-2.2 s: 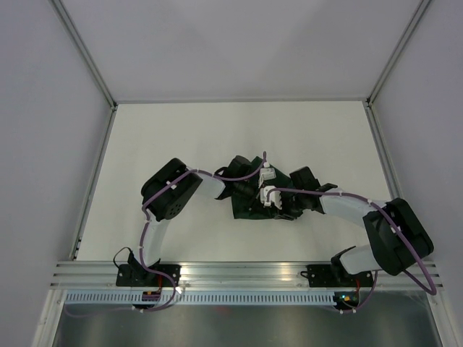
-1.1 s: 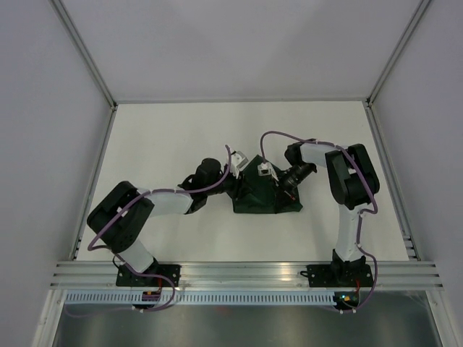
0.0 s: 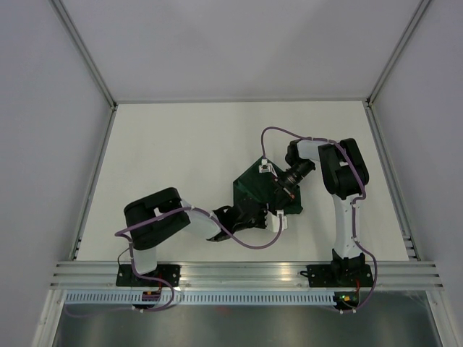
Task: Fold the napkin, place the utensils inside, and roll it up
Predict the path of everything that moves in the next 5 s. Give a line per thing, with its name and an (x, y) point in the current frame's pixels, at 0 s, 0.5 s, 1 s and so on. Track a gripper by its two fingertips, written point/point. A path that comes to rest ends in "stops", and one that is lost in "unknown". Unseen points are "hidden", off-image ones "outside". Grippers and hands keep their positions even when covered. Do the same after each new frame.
dark green napkin: (266, 190) (269, 190) (272, 193) (273, 194) (273, 193) (276, 194) (274, 194) (270, 190) stops
robot's left gripper: (270, 204)/(270, 214) (273, 211)/(273, 211) (275, 214)/(275, 214) (276, 213)/(276, 213) (277, 213)/(277, 213) (278, 214)/(278, 214) (276, 211)/(276, 213) (267, 202)/(271, 206) (253, 182)/(260, 190) (263, 191)/(269, 206) (266, 195)/(269, 212)
robot's right gripper: (274, 212)/(274, 211) (276, 212)/(276, 211) (278, 198)/(278, 193) (291, 199)/(293, 190) (283, 218)/(284, 204) (281, 218)/(282, 206) (279, 214)/(279, 211) (276, 210)/(276, 207) stops

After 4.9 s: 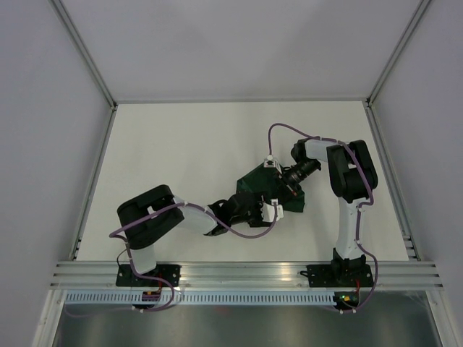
robot's left gripper: (265, 197)/(269, 215) (268, 197)/(269, 210) (272, 206)/(272, 206) (273, 205)/(273, 205) (277, 213)/(277, 213) (273, 213)/(273, 213) (270, 210)/(270, 210) (268, 209)/(268, 209) stops
robot's right gripper: (275, 207)/(275, 206) (276, 207)/(276, 206) (278, 207)/(278, 206) (280, 200)/(281, 194) (293, 188)/(296, 181) (290, 194)/(294, 186) (280, 207)/(281, 196) (277, 216)/(278, 203) (273, 215)/(274, 201) (270, 214)/(270, 201) (269, 209)/(269, 204)

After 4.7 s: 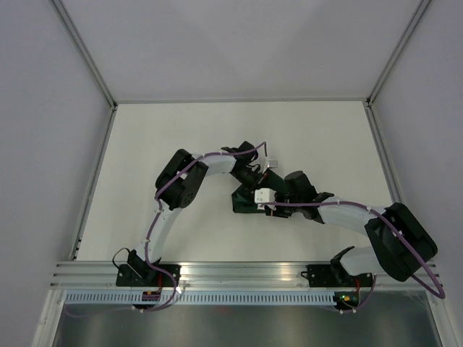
dark green napkin: (267, 194) (268, 191) (269, 189) (270, 189) (272, 194) (275, 198) (277, 198) (278, 199) (280, 199) (282, 197) (286, 198)
robot's left gripper: (266, 209)/(267, 209) (264, 207)/(266, 207) (252, 189)/(255, 188) (236, 173)/(241, 173) (242, 170)/(253, 177) (263, 184)/(269, 198) (270, 203)/(272, 219) (272, 204)/(272, 213) (274, 206)/(274, 211) (277, 206)/(277, 208) (281, 207)/(281, 209)
robot's right gripper: (270, 211)/(270, 202) (269, 208)/(269, 203) (272, 203)/(272, 199) (273, 201)/(273, 198) (274, 204)/(274, 202) (277, 208)/(277, 207) (277, 209)/(277, 208) (278, 209)/(278, 208) (279, 209)/(279, 208) (284, 192)/(285, 188) (309, 165)/(313, 161)

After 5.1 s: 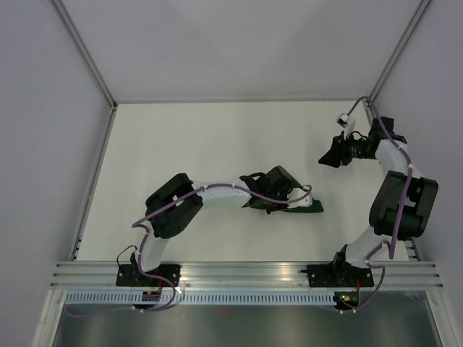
dark green napkin: (287, 199) (288, 200) (287, 198) (281, 194) (274, 196) (268, 203) stops
robot's left gripper: (283, 207)/(283, 209) (285, 207)/(285, 209) (283, 205)/(284, 207) (277, 201)/(277, 202) (271, 205)/(271, 206) (266, 212)/(267, 212) (265, 212)/(266, 213) (264, 213)/(265, 214) (263, 213)/(265, 214) (263, 212)/(267, 213) (253, 190)/(256, 190)
robot's right gripper: (319, 161)/(323, 157) (319, 181)/(326, 173) (316, 186)/(321, 179) (300, 176)/(304, 169) (284, 201)/(285, 189) (280, 212)/(279, 196) (277, 217)/(275, 201) (275, 216)/(272, 200) (272, 217)/(269, 205) (272, 212)/(271, 208) (273, 211)/(272, 208)

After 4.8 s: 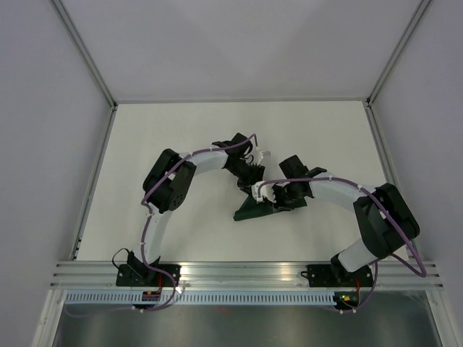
dark green napkin: (268, 205) (268, 203) (268, 202) (268, 202) (268, 202) (269, 202) (269, 202) (270, 201) (271, 199) (272, 196) (270, 195)
robot's left gripper: (259, 199)/(263, 200) (233, 171)/(237, 171) (235, 168)/(242, 174) (252, 186)/(258, 197) (263, 198)/(266, 211) (264, 202)/(267, 215) (268, 207)/(269, 210) (270, 207)/(271, 210) (270, 205)/(271, 208) (269, 199)/(270, 201) (268, 198)/(269, 199)
robot's right gripper: (273, 210)/(272, 207) (272, 210)/(272, 207) (272, 208)/(271, 206) (271, 209)/(271, 207) (272, 209)/(271, 207) (272, 209)/(271, 208) (272, 209)/(272, 207) (273, 208)/(273, 204) (281, 184)/(282, 178) (303, 177)/(306, 169) (285, 203)/(288, 189)

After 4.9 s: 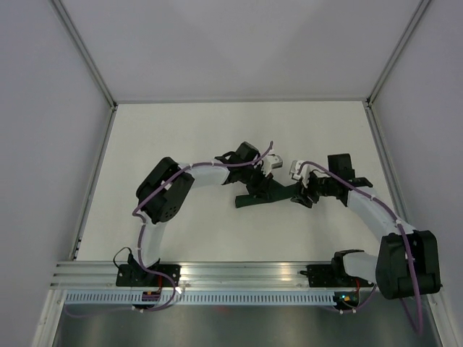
dark green napkin: (271, 194) (268, 200) (265, 205) (263, 206) (262, 204) (262, 202) (263, 200) stops
robot's left gripper: (268, 198)/(269, 199) (267, 202)/(268, 203) (264, 208)/(265, 209) (263, 208)/(265, 210) (258, 201)/(262, 205) (237, 178)/(243, 182) (230, 170)/(238, 175) (252, 185)/(258, 195) (262, 196)/(266, 207) (261, 194)/(265, 206) (264, 199)/(264, 201)
robot's right gripper: (291, 199)/(294, 186) (277, 204)/(278, 190) (274, 213)/(274, 199) (274, 208)/(274, 204) (273, 207)/(273, 203) (272, 206)/(272, 202) (272, 203)/(272, 200) stops

